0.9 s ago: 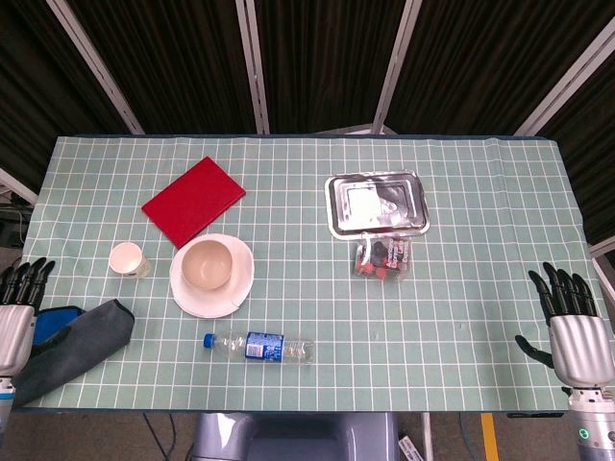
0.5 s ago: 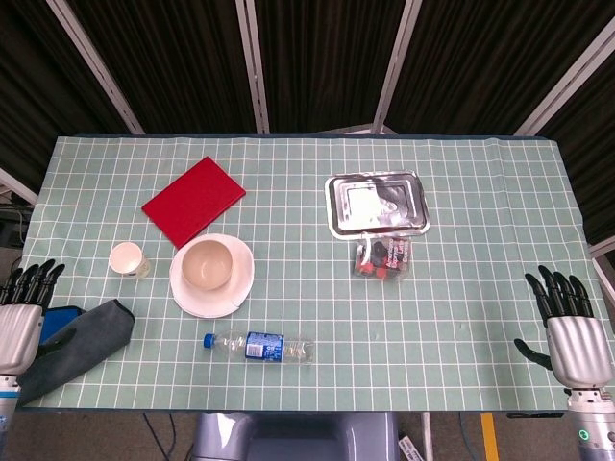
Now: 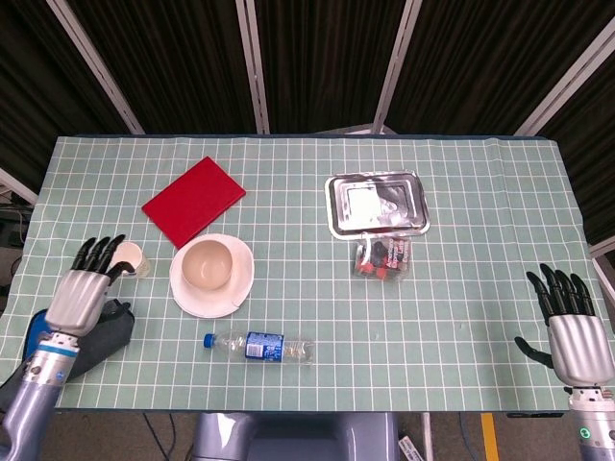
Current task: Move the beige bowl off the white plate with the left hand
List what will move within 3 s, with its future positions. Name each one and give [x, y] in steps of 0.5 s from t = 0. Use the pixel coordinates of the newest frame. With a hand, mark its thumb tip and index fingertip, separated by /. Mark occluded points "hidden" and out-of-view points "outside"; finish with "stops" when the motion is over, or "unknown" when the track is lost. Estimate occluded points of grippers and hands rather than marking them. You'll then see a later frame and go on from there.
beige bowl: [207, 264] [207, 264] [211, 263] [208, 278] [198, 325] [178, 362] [162, 360]
left robot hand: [129, 304]/[134, 271] [184, 296]/[188, 279] [195, 289]/[198, 281] [193, 303]/[194, 298] [178, 351]/[181, 346] [156, 387]/[158, 382] [142, 385]/[144, 380]

